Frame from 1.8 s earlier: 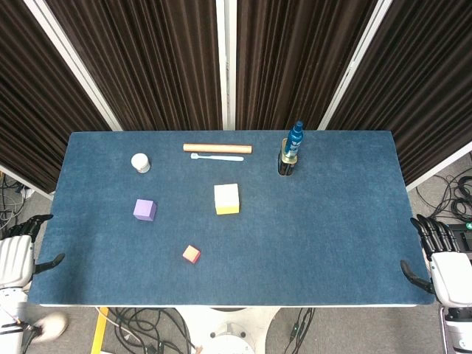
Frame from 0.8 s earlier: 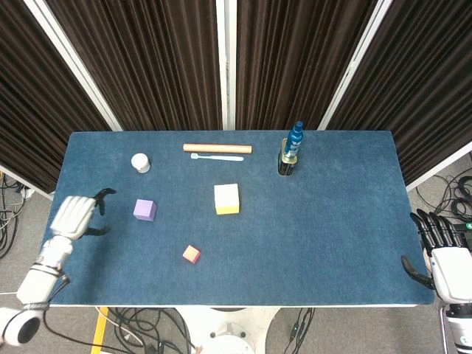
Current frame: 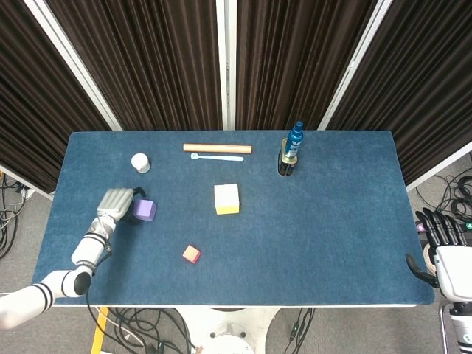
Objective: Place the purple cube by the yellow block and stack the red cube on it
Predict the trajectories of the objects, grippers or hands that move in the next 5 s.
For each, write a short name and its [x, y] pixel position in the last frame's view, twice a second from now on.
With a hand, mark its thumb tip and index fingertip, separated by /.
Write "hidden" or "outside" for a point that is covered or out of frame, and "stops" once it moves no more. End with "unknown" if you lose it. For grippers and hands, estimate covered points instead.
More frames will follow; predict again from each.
purple cube: [145, 210] [163, 214] [197, 225] [225, 234] [237, 233] [241, 236] hidden hidden hidden hidden hidden
left robot hand: [138, 221]/[145, 196] [155, 224]/[163, 201] [187, 232]/[201, 212] [213, 238]/[234, 222] [224, 236]/[247, 219] [227, 231]/[256, 209] [236, 241]/[270, 216] [246, 250]/[283, 225] [251, 245]/[286, 223] [246, 239]/[279, 215] [242, 237]/[274, 212]
right robot hand: [407, 254]/[416, 212] [410, 257]/[420, 214] [414, 259]/[425, 215] [421, 260]/[432, 217] [428, 263]/[442, 219] [428, 264]/[443, 220] [429, 265]/[444, 222] [432, 266]/[448, 222] stops

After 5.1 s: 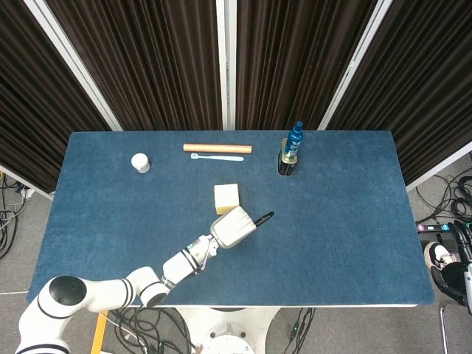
red cube: hidden hidden hidden hidden [191, 254] [191, 254] [191, 254] [192, 253] [213, 249] [232, 246] [238, 236]
left robot hand: [241, 237]/[274, 212] [238, 235]/[268, 210] [235, 232]/[264, 205] [232, 229]/[260, 201] [212, 233]/[243, 209] [181, 264]/[201, 241] [187, 266]/[200, 249] [185, 263]/[198, 246] [205, 257]/[221, 243] [224, 252]/[243, 240] [230, 242]/[249, 231]
right robot hand: [433, 267]/[450, 223] [434, 268]/[450, 224] [434, 268]/[450, 224] [433, 268]/[450, 224] [428, 266]/[442, 223] [418, 263]/[430, 219] [420, 262]/[432, 218] [421, 262]/[432, 218] [423, 263]/[434, 219] [430, 264]/[444, 221] [435, 266]/[450, 222]

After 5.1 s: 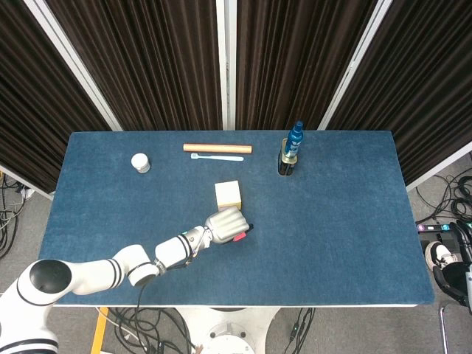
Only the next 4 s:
left robot hand: [230, 240]/[249, 229] [229, 240]/[249, 229] [226, 240]/[247, 226] [228, 241]/[253, 223] [238, 246]/[270, 223] [241, 244]/[271, 221] [238, 243]/[267, 220] [237, 241]/[266, 217] [237, 239]/[269, 214]

